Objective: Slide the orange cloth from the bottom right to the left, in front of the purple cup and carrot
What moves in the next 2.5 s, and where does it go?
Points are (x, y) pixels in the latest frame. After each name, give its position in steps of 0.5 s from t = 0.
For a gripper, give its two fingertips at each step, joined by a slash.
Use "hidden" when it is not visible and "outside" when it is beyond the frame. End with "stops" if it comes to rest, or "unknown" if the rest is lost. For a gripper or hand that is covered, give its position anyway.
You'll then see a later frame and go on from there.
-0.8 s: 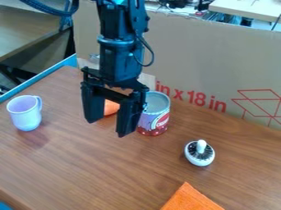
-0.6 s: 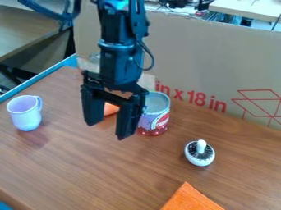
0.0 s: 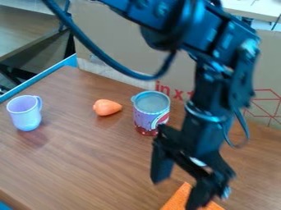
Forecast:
orange cloth: (205, 208) (202, 208) (185, 208) (151, 205) (83, 177) (78, 172)
black robot gripper: (158, 181)/(193, 208) (174, 208)/(210, 208) (157, 206)/(189, 208) (124, 190)/(152, 207) (61, 161)/(86, 181) (61, 142)/(83, 164)

